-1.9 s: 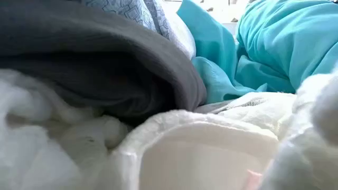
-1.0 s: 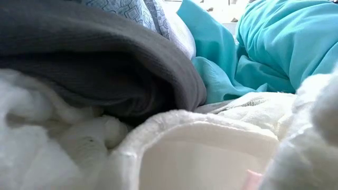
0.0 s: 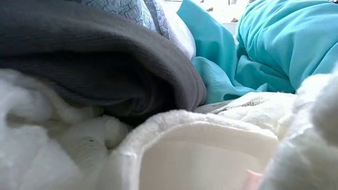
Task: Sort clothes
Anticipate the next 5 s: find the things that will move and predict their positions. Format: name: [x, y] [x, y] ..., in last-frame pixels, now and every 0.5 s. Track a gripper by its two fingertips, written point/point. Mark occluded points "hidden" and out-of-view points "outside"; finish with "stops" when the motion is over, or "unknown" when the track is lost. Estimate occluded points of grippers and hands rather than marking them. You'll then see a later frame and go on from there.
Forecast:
blue patterned garment: [135, 26] [135, 26] [135, 26] [135, 26] [135, 26] [135, 26] [135, 26] [135, 26] [135, 26] [135, 26] [118, 31]
dark grey garment: [100, 61] [100, 61] [100, 61] [100, 61] [100, 61] [100, 61] [100, 61] [100, 61] [100, 61] [100, 61] [100, 75]

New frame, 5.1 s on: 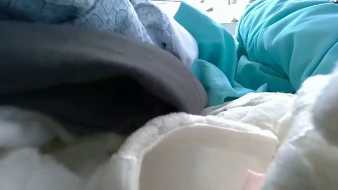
blue patterned garment: [114, 33] [119, 31] [129, 27] [153, 18] [174, 15] [201, 13] [222, 15] [223, 28] [222, 34] [222, 40] hidden
dark grey garment: [99, 78] [100, 72] [100, 66] stops
white garment: [166, 153] [165, 150] [164, 147] stops
left gripper: outside outside outside outside outside outside outside [210, 31]/[213, 28] [204, 35]/[208, 31] [199, 33]/[205, 27] [193, 18]/[198, 15]

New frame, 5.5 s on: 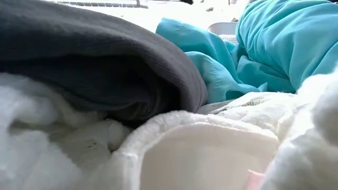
dark grey garment: [100, 63] [100, 63] [100, 63] [100, 63] [104, 63] [113, 63] [114, 62] [109, 62] stops
white garment: [164, 147] [164, 147] [164, 147] [164, 147] [166, 146] [172, 145] [174, 145] [171, 143] stops
left gripper: [187, 4]/[192, 3] [140, 6]/[145, 5] [83, 14]/[94, 12] outside outside outside outside outside outside outside outside

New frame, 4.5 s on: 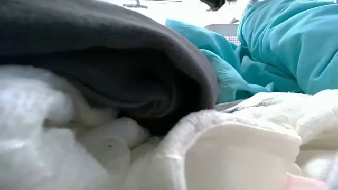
pale blue garment: hidden [136, 7] [135, 7] [138, 8] [144, 9] [142, 9] [134, 8] [127, 7] [128, 12] [124, 16] hidden
right gripper: [212, 10]/[218, 9] outside outside outside outside outside outside outside [140, 6]/[144, 8] [142, 18]/[148, 22] [155, 25]/[170, 29]

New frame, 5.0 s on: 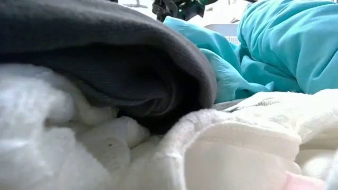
turquoise garment: [269, 53] [269, 53] [269, 53] [269, 53] [269, 53] [269, 53] [269, 53] [269, 53] [269, 53] [270, 53] [270, 60]
right gripper: [156, 25]/[172, 29] [161, 26]/[178, 29] [160, 26]/[178, 29] [160, 21]/[178, 24] [165, 22]/[180, 25] [169, 22]/[183, 25] [178, 17]/[188, 19] [190, 6]/[195, 8] outside [273, 17]/[336, 5] [273, 39]/[333, 28]

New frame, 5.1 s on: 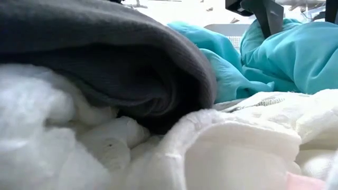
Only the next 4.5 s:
dark grey garment: [108, 60] [108, 60] [108, 60] [112, 57] [140, 53] [140, 46] [155, 42] [157, 42] [154, 42] [150, 41]
turquoise garment: [270, 61] [269, 63] [268, 63] [268, 62] [269, 62] [269, 57] [273, 54] [273, 54] [270, 55] [267, 56]
white garment: [169, 142] [169, 142] [169, 142] [171, 141] [169, 136] [156, 127] stops
right gripper: [273, 42]/[333, 32] [267, 44]/[320, 33] [260, 45]/[308, 33] [258, 45]/[303, 33] [255, 45]/[299, 33] [227, 21]/[280, 0] outside outside outside outside

